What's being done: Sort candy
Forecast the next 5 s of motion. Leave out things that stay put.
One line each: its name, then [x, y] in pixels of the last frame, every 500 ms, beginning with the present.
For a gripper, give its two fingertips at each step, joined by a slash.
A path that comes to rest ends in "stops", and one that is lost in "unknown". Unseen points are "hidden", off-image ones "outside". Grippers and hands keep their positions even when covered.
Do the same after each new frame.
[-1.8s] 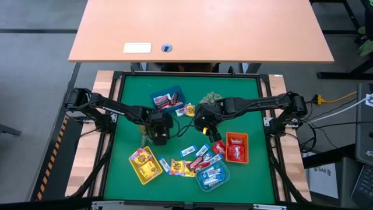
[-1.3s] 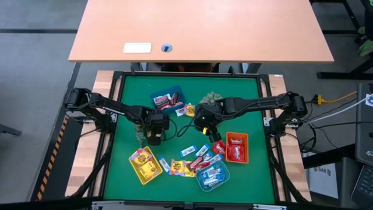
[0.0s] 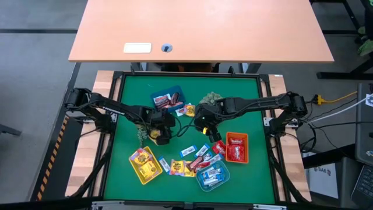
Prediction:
robot's left gripper: [173, 128]/[173, 132] [167, 133]/[167, 137] [165, 134]/[164, 139] [164, 134]/[163, 138] [167, 134]/[167, 138] [167, 133]/[167, 137] [167, 133]/[166, 137] [165, 135]/[165, 136] [171, 136]/[171, 136] [174, 135]/[174, 135] [175, 135]/[175, 135]
robot's right gripper: [202, 132]/[199, 125] [202, 132]/[199, 125] [201, 132]/[199, 125] [201, 132]/[199, 125] [201, 132]/[199, 125] [201, 132]/[199, 125] [201, 132]/[199, 125] [201, 132]/[199, 125] [201, 132]/[199, 125] [201, 132]/[199, 125] [195, 139]/[194, 132]

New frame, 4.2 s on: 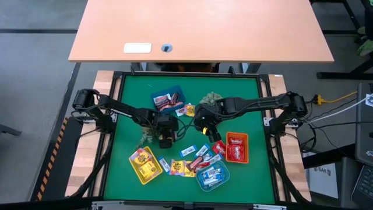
yellow candy packet: hidden hidden hidden [174, 135] [176, 136] [177, 136] [178, 137] [180, 138] [182, 140] [178, 141] [172, 143]
robot's left gripper: [174, 136]/[174, 136] [174, 135]/[174, 135] [175, 134]/[175, 134] [178, 134]/[178, 134] [180, 134]/[180, 134] [180, 134]/[180, 134] [180, 134]/[180, 134] [179, 131]/[180, 136] [183, 131]/[184, 135] [180, 130]/[180, 134] [175, 135]/[175, 140]
robot's right gripper: [201, 132]/[199, 125] [199, 133]/[197, 126] [198, 144]/[197, 137] [185, 141]/[186, 135] [180, 138]/[182, 132] [177, 137]/[179, 133] [178, 135]/[179, 134] [179, 137]/[179, 137] [185, 136]/[185, 136] [181, 141]/[181, 141] [179, 141]/[179, 141]

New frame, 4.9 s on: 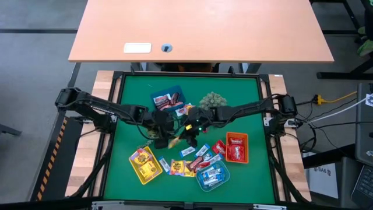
yellow candy packet: [174, 142] [165, 149] [157, 155] [154, 161] [150, 167] [148, 169] stops
yellow candy packet: [177, 167] [177, 167] [177, 167] [177, 167] [177, 167] [177, 168] [177, 168] [177, 169] [169, 169] [161, 169] [153, 169]
robot's left gripper: [176, 134]/[176, 138] [167, 129]/[167, 134] [165, 122]/[165, 127] stops
robot's right gripper: [179, 139]/[179, 139] [173, 149]/[173, 149] [162, 158]/[162, 158] [151, 165]/[151, 165] [152, 168]/[150, 162] [171, 166]/[169, 159] [179, 166]/[176, 158] [178, 167]/[175, 160] [175, 162]/[175, 161] [167, 163]/[167, 163] [152, 163]/[152, 162]

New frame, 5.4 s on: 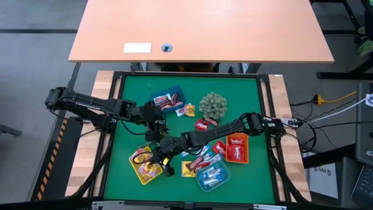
red candy packet: [202, 125] [202, 125] [202, 125] hidden [202, 125] [202, 125] hidden hidden hidden hidden [233, 142]
robot's left gripper: [165, 121]/[165, 126] [165, 121]/[165, 126] [165, 121]/[166, 126] [165, 121]/[166, 126] [165, 117]/[166, 122] [165, 117]/[166, 122] [165, 117]/[166, 122] [165, 117]/[166, 122] [167, 117]/[168, 122] [172, 118]/[173, 123] [180, 126]/[180, 131]
robot's right gripper: [150, 163]/[150, 163] [154, 167]/[153, 160] [187, 155]/[184, 148] [206, 138]/[204, 132] [207, 130]/[205, 125] [207, 129]/[205, 124] [204, 130]/[201, 125] [204, 131]/[201, 127] [202, 132]/[202, 132] [210, 139]/[210, 139] [229, 148]/[229, 148]

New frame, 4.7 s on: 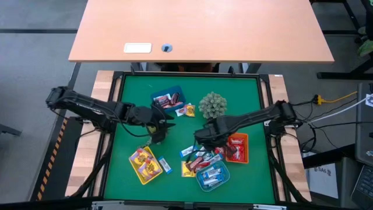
blue and white candy bar: [188, 151] [188, 151] [188, 151] [188, 151] [188, 151] [188, 151] [188, 151] [189, 151] [193, 153] [201, 157] [209, 167]
robot's left gripper: [175, 119]/[175, 124] [187, 133]/[188, 138] [198, 147]/[197, 152] [197, 151]/[197, 159] [190, 148]/[191, 156] [187, 148]/[188, 156] [187, 149]/[187, 154] [188, 150]/[188, 154] [192, 151]/[192, 155] [201, 156]/[201, 160] [210, 168]/[209, 173]
robot's right gripper: [218, 142]/[218, 142] [235, 150]/[235, 150] [239, 153]/[238, 151] [239, 157]/[236, 149] [239, 157]/[235, 149] [237, 158]/[233, 150] [237, 158]/[233, 150] [237, 158]/[233, 150] [237, 158]/[233, 150] [232, 151]/[229, 143] [230, 145]/[226, 138]

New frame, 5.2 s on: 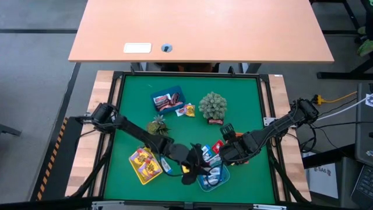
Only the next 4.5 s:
blue and white candy bar: [212, 171] [211, 178] stops
robot's left gripper: [210, 170]/[210, 175] [209, 174]/[208, 181] [212, 167]/[210, 174] [204, 150]/[203, 157] [198, 128]/[197, 135] stops
robot's right gripper: [230, 145]/[226, 138] [230, 145]/[226, 138] [227, 138]/[224, 130] [231, 132]/[229, 124] [221, 127]/[221, 119] [222, 127]/[222, 120] [218, 126]/[219, 119] [216, 127]/[217, 120] [216, 126]/[217, 121] [218, 127]/[218, 124]

